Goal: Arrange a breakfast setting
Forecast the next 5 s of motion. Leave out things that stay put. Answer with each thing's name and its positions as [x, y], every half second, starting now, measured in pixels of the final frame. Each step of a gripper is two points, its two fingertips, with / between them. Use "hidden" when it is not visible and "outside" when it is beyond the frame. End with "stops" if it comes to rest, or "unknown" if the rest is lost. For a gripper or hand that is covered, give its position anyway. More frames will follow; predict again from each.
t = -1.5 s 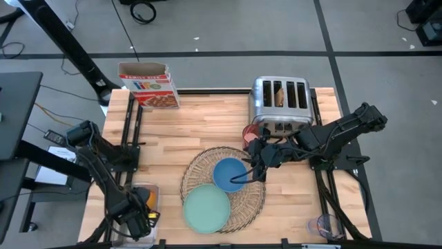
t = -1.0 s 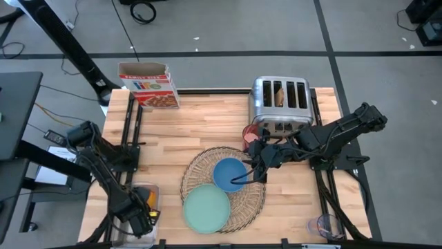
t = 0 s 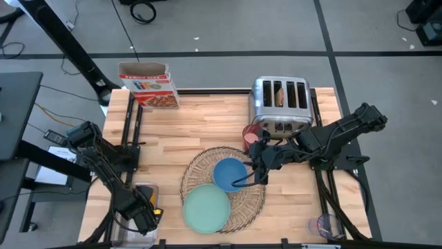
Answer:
red apple: [147, 199] [155, 194] [164, 190] [182, 178] [197, 167] [198, 166] [196, 166] [197, 166] stops
robot's left gripper: [139, 214]/[140, 214] [139, 220]/[140, 220] [140, 214]/[141, 215] [177, 177]/[178, 178] [190, 172]/[191, 172] [192, 169]/[193, 169] [190, 169]/[191, 170] [190, 170]/[192, 170] [193, 168]/[198, 169] [194, 166]/[198, 168] [185, 174]/[189, 177]
robot's right gripper: [243, 163]/[244, 154] [243, 163]/[243, 155] [244, 167]/[244, 158] [245, 173]/[245, 164] [245, 173]/[245, 165] [243, 173]/[243, 165] [242, 173]/[242, 165] [242, 173]/[242, 164] [242, 173]/[242, 164] [240, 168]/[240, 158] [242, 157]/[243, 147]

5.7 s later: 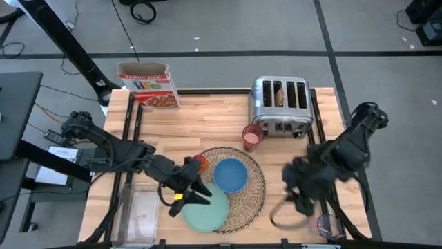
red and white cereal box: [150, 85] [150, 85] [150, 85] [150, 85] [150, 85] [150, 85] [153, 97] [158, 103] [165, 106] [169, 107] [174, 104]
robot's left gripper: [212, 197]/[209, 204] [214, 185]/[211, 192] [190, 97]/[195, 103] [156, 66]/[164, 73] [153, 70]/[158, 79] [157, 77]/[158, 82] [160, 85]/[160, 85] [158, 95]/[158, 95] [159, 98]/[159, 98] [164, 95]/[164, 95] [163, 94]/[164, 98]
robot's right gripper: [285, 201]/[285, 192] [308, 235]/[306, 225] [289, 215]/[286, 204] [266, 184]/[265, 173] [262, 165]/[261, 152] [262, 168]/[261, 154] [245, 145]/[247, 129] [220, 123]/[223, 103] [205, 127]/[206, 110] [200, 128]/[200, 113] [200, 125]/[201, 117]

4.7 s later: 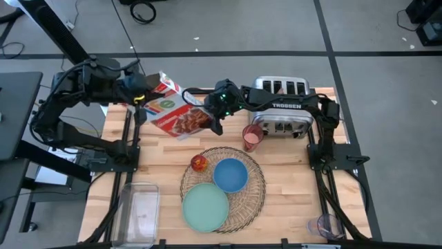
red and white cereal box: [171, 107] [176, 103] [192, 113] [225, 143] [250, 168] [264, 178] [272, 181] [276, 184] stops
robot's left gripper: [165, 95]/[165, 95] [158, 94]/[159, 101] [124, 90]/[120, 104] [142, 92]/[138, 104] [177, 115]/[173, 125] [193, 142]/[190, 153] [205, 158]/[204, 169] stops
robot's right gripper: [199, 126]/[199, 114] [202, 122]/[203, 113] [224, 131]/[224, 120] [269, 169]/[270, 158] [294, 185]/[297, 175] [307, 195]/[309, 185] [314, 198]/[317, 187] [314, 197]/[317, 187] [315, 200]/[318, 191] stops

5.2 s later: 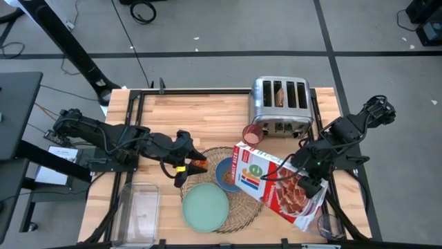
red and white cereal box: [278, 185] [278, 186] [277, 186] [277, 187] [278, 186] [279, 185] [279, 183] [277, 182] [273, 181] [250, 158] [213, 111]
robot's left gripper: [207, 160]/[207, 171] [207, 160]/[207, 171] [207, 160]/[207, 170] [207, 160]/[207, 170] [207, 160]/[207, 170] [207, 160]/[207, 170] [208, 162]/[207, 173] [204, 153]/[202, 164] [196, 133]/[192, 145] [159, 97]/[153, 115] [157, 94]/[158, 110]
robot's right gripper: [310, 200]/[315, 193] [308, 199]/[315, 193] [307, 199]/[313, 193] [307, 201]/[313, 195] [308, 200]/[314, 194] [309, 200]/[314, 194] [313, 199]/[317, 192] [316, 198]/[318, 189] [312, 199]/[313, 189] [285, 185]/[284, 175] [239, 142]/[241, 132]

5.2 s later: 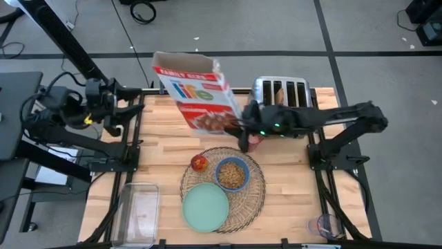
red and white cereal box: [198, 93] [171, 86] [172, 95] [174, 103] [175, 106] [175, 107] [174, 109] stops
robot's left gripper: [147, 91]/[147, 106] [143, 95]/[143, 109] [144, 97]/[144, 110] [144, 98]/[145, 111] [145, 98]/[145, 111] [145, 98]/[145, 111] [145, 99]/[145, 112] [149, 102]/[151, 116] [153, 105]/[156, 118] [155, 106]/[159, 120] [165, 106]/[167, 119]
robot's right gripper: [224, 129]/[228, 119] [197, 117]/[201, 109] [193, 124]/[198, 117] [195, 129]/[200, 122] [195, 132]/[201, 124] [194, 136]/[201, 126] [188, 139]/[196, 127] [184, 135]/[191, 122] [187, 140]/[193, 126] [196, 142]/[200, 127] [223, 140]/[226, 125]

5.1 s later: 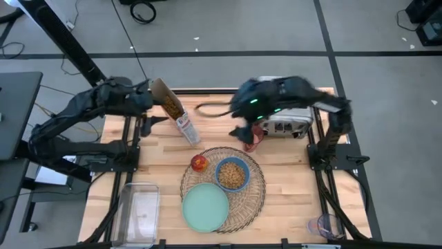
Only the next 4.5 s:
red and white cereal box: [174, 111] [174, 111] [172, 107] [158, 98] [150, 93] stops
robot's left gripper: [168, 105]/[169, 118] [177, 109]/[177, 121] [173, 111]/[174, 112] [155, 93]/[155, 93] [155, 88]/[155, 88] [154, 88]/[156, 90] [152, 80]/[157, 88] [152, 71]/[158, 79] [169, 89]/[169, 98] [176, 115]/[173, 126]
robot's right gripper: [229, 136]/[231, 119] [246, 118]/[249, 100] [240, 114]/[242, 96] [237, 112]/[240, 94] [237, 112]/[239, 95] [237, 113]/[239, 96] [237, 112]/[239, 95] [240, 112]/[243, 94] [256, 85]/[270, 76] [273, 87]/[287, 82]

